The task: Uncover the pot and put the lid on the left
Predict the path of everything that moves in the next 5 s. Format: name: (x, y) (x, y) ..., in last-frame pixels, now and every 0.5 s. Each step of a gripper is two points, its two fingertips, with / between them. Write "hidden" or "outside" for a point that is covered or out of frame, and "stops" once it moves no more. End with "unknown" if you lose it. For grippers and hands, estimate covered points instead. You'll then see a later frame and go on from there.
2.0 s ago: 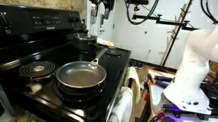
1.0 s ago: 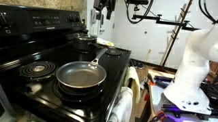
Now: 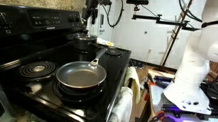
gripper: (93, 24)/(86, 26) (91, 25)/(84, 26) (93, 27)/(85, 28) (92, 28)/(85, 28) (91, 27)/(84, 28) (90, 26)/(85, 28) (89, 26)/(83, 28) (89, 27)/(83, 28) (87, 32)/(81, 34) (89, 29)/(83, 32) (90, 28)/(84, 30)

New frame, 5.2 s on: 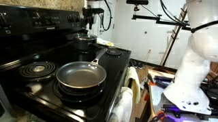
glass lid with black knob: (85, 36) (85, 36) (85, 36) (85, 36) (85, 36) (86, 35) (88, 34) (88, 32) (86, 30) (83, 29) (77, 32)
gripper: (90, 29)/(85, 32) (90, 32)/(84, 35) (89, 32)/(84, 35) (88, 33)/(84, 35) (88, 33)/(85, 35) (91, 32)/(88, 34) (96, 30)/(93, 31) (93, 29)/(89, 30) (91, 27)/(88, 28) (86, 23)/(83, 25) (75, 25)/(74, 26)

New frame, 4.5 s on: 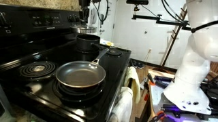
glass lid with black knob: (84, 29) (78, 32) (72, 35) (66, 39) (57, 48) (48, 56) (44, 60) (43, 60) (42, 60) stops
gripper: (86, 23)/(84, 25) (76, 25)/(74, 26) (69, 30)/(69, 31) (69, 33)/(69, 34) (59, 42)/(59, 44) (50, 48)/(52, 50) (46, 52)/(49, 54) (43, 51)/(46, 54) (42, 51)/(45, 55) (43, 53)/(46, 56) (46, 46)/(50, 50)

